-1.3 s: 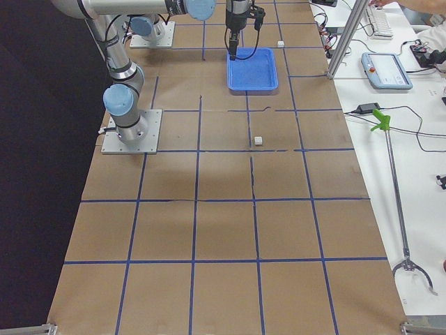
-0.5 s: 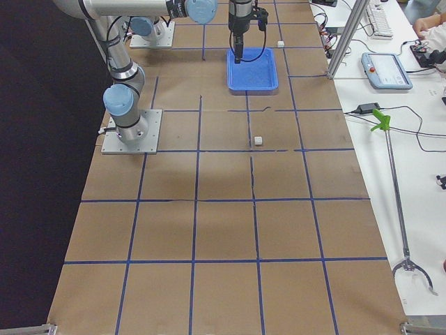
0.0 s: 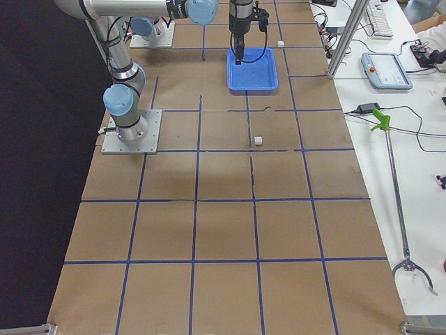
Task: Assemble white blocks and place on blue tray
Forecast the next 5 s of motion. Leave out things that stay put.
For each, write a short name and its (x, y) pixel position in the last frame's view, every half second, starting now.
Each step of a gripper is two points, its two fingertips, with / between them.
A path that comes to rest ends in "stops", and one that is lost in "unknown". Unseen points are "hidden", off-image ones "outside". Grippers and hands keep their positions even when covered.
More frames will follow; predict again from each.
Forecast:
small white block: (281, 44) hidden hidden hidden hidden hidden (280, 43) (277, 38) (272, 36) (261, 43) (256, 52)
robot's left gripper: outside outside (254, 6)/(255, 15) (267, 26)/(269, 35) (276, 35)/(277, 44) (279, 39)/(280, 48) (280, 43)/(281, 49) (281, 40)/(281, 43) (270, 36)/(270, 40) (262, 45)/(259, 48) (256, 57)/(251, 59)
robot's right gripper: (237, 50)/(238, 65) (238, 59)/(246, 73) (240, 79)/(258, 89) (250, 107)/(272, 110) (255, 119)/(277, 119) (257, 131)/(277, 129) (256, 138)/(275, 137) (253, 140)/(271, 139) (250, 140)/(268, 139) (251, 140)/(265, 139) (255, 140)/(262, 140)

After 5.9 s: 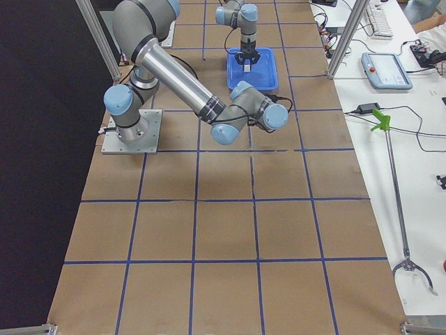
robot's left gripper: (250, 70)/(244, 70) (249, 71)/(243, 71) (255, 66)/(240, 66) (254, 45)/(238, 45) (245, 20)/(229, 21) (241, 3)/(225, 5) outside outside outside outside outside
robot's right gripper: (257, 123)/(264, 123) (253, 117)/(260, 117) (253, 112)/(261, 112) (255, 101)/(262, 101) (258, 84)/(266, 84) (256, 71)/(263, 71) (250, 72)/(257, 72) (247, 73)/(253, 73) stops

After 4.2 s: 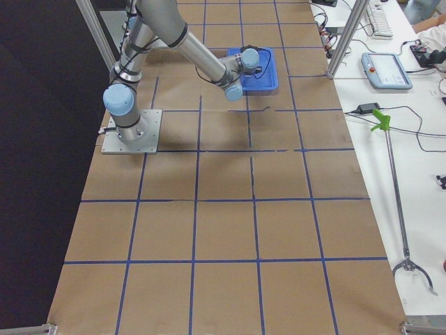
robot's right gripper: (245, 73)/(251, 73) (245, 73)/(251, 74) (244, 74)/(249, 74) (243, 73)/(249, 74) (243, 74)/(249, 74) (243, 74)/(249, 74) (243, 74)/(249, 74) (242, 74)/(250, 74) (241, 71)/(256, 72) (244, 68)/(260, 73) (244, 69)/(259, 79)

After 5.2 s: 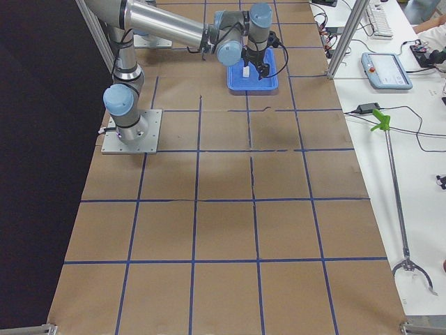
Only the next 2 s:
robot's right gripper: (247, 66)/(260, 78) (251, 53)/(254, 67) (246, 43)/(245, 57) stops

